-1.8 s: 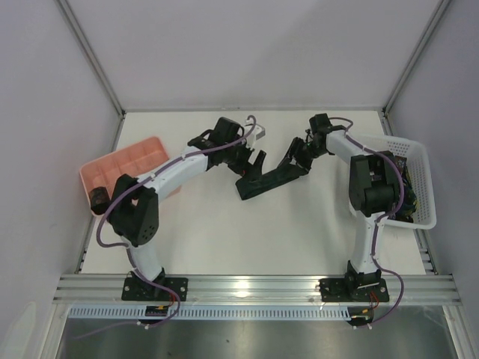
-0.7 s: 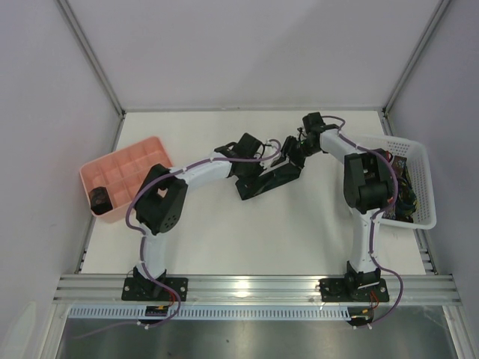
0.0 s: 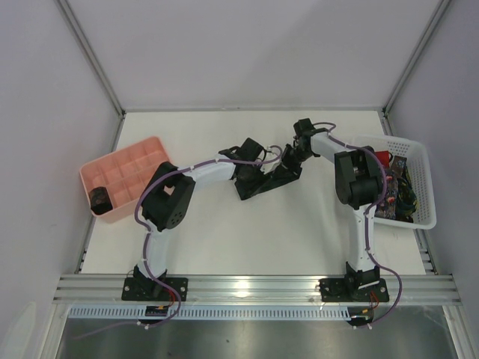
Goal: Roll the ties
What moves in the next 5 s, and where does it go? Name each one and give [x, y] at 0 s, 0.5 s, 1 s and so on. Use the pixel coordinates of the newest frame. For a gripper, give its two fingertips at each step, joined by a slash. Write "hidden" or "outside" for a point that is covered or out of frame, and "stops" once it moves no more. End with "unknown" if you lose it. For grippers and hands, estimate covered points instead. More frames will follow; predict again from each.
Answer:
robot's left gripper: [248, 184]/[256, 194] [246, 186]/[253, 195] [244, 192]/[251, 201] [245, 188]/[257, 203] [239, 166]/[255, 179] [223, 169]/[240, 169] [230, 182]/[242, 174] [234, 192]/[244, 182] [243, 199]/[252, 188] stops
robot's right gripper: [273, 176]/[275, 178] [276, 176]/[277, 178] [278, 175]/[280, 177] [278, 175]/[280, 177] [276, 173]/[279, 176] [265, 166]/[272, 169] [247, 174]/[247, 174] [251, 184]/[251, 184] [253, 185]/[253, 185] [253, 176]/[253, 176] [259, 183]/[259, 183]

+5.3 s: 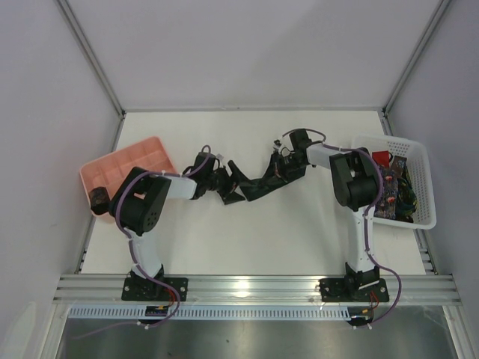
dark green tie: [271, 182] [271, 182] [271, 182] [272, 181] [266, 183] [256, 189] [251, 191] [249, 190] [247, 188] [246, 185] [248, 181]
robot's left gripper: [244, 198]/[254, 185] [249, 197]/[259, 186] [252, 197]/[259, 187] [253, 194]/[257, 191] [245, 193]/[249, 191] [227, 198]/[232, 197] [222, 199]/[226, 198] [221, 198]/[226, 196] [221, 192]/[225, 191] [227, 189]/[232, 188] [228, 185]/[242, 181]
robot's right gripper: [260, 185]/[260, 185] [261, 184]/[261, 184] [261, 183]/[261, 183] [259, 183]/[259, 183] [259, 181]/[259, 181] [247, 192]/[247, 192] [244, 189]/[244, 189] [240, 191]/[240, 191] [234, 190]/[234, 190] [233, 188]/[233, 188] [236, 185]/[236, 185]

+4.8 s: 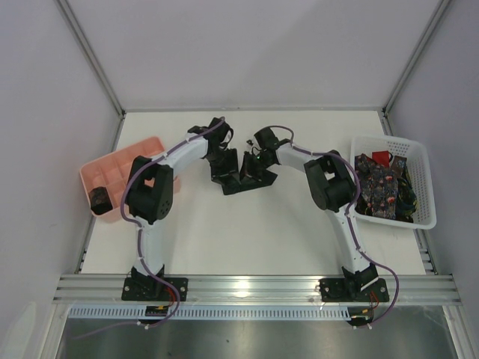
dark green tie: [247, 182] [251, 178] [253, 176] [257, 175] [259, 174] [259, 174] [259, 174] [258, 177] [258, 180] stops
robot's left gripper: [228, 186]/[240, 183] [231, 182]/[246, 177] [233, 178]/[249, 172] [242, 175]/[256, 168] [247, 172]/[261, 165] [248, 138]/[249, 138] [251, 154]/[251, 154] [245, 178]/[245, 178] [235, 185]/[235, 185] [241, 189]/[241, 189] [256, 193]/[256, 193]
robot's right gripper: [235, 186]/[235, 186] [240, 181]/[240, 181] [247, 175]/[247, 175] [252, 173]/[252, 173] [271, 166]/[271, 166] [277, 170]/[277, 170] [277, 190]/[277, 190] [277, 190]/[277, 190] [274, 200]/[274, 200] [270, 166]/[270, 166] [270, 168]/[270, 168]

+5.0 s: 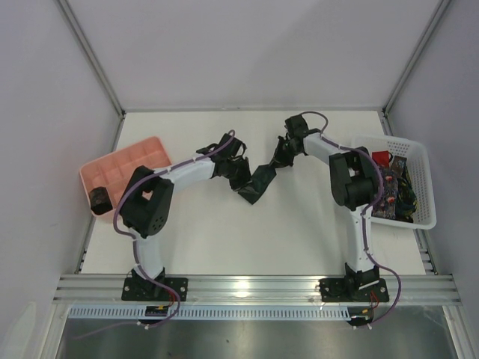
robot's left gripper: [257, 192]/[257, 192] [264, 187]/[264, 187] [259, 184]/[260, 184] [235, 168]/[245, 164] [222, 205]/[232, 200] [221, 205]/[232, 198] [221, 208]/[232, 200] [226, 205]/[236, 195] [234, 195]/[244, 182] [242, 195]/[252, 181] [246, 191]/[255, 177]
robot's right gripper: [270, 168]/[270, 168] [270, 177]/[270, 177] [273, 181]/[273, 181] [260, 174]/[273, 177] [248, 186]/[261, 187] [246, 188]/[257, 188] [249, 188]/[253, 188] [253, 185]/[254, 185] [256, 183]/[257, 183] stops

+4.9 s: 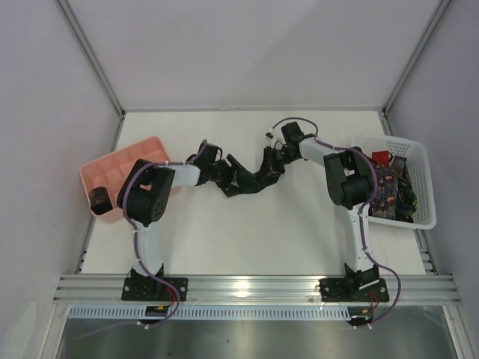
dark green tie: [258, 181] [258, 179] [259, 178] [264, 173] [266, 171] [264, 175] [261, 180] [259, 184] [256, 191] [253, 194] [251, 194]
robot's left gripper: [245, 192]/[254, 177] [250, 188]/[254, 181] [252, 185]/[254, 182] [246, 198]/[256, 183] [248, 156]/[250, 155] [249, 156]/[251, 155] [252, 164]/[253, 164] [250, 189]/[251, 189] [234, 198]/[237, 197] [242, 200]/[245, 198] [224, 196]/[229, 194]
robot's right gripper: [257, 180]/[258, 180] [258, 178]/[259, 178] [256, 176]/[260, 177] [265, 161]/[275, 167] [279, 164]/[285, 169] [278, 194]/[278, 194] [271, 192]/[271, 192] [265, 194]/[265, 194] [270, 203]/[270, 203] [254, 202]/[254, 202] [267, 200]/[267, 200]

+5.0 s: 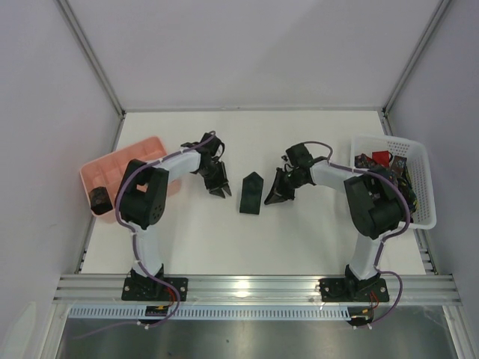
dark green tie: [251, 194] [251, 194] [253, 197] [256, 203] [257, 208] [258, 208] [265, 205] [268, 203] [275, 199] stops
robot's left gripper: [225, 197]/[231, 195] [218, 194]/[230, 189] [217, 192]/[231, 186] [211, 202]/[226, 194] [208, 216]/[222, 206] [213, 217]/[226, 206] [220, 216]/[232, 204] [223, 215]/[234, 203] [233, 211]/[244, 197] [237, 206]/[248, 193] [240, 202]/[251, 189]
robot's right gripper: [266, 202]/[266, 202] [258, 169]/[258, 169] [264, 177]/[264, 177] [284, 206]/[284, 206] [248, 191]/[251, 192] [244, 205]/[246, 206] [255, 205]/[257, 205] [257, 200]/[260, 200] [267, 194]/[269, 195] [269, 189]/[272, 190] [272, 191]/[278, 193]

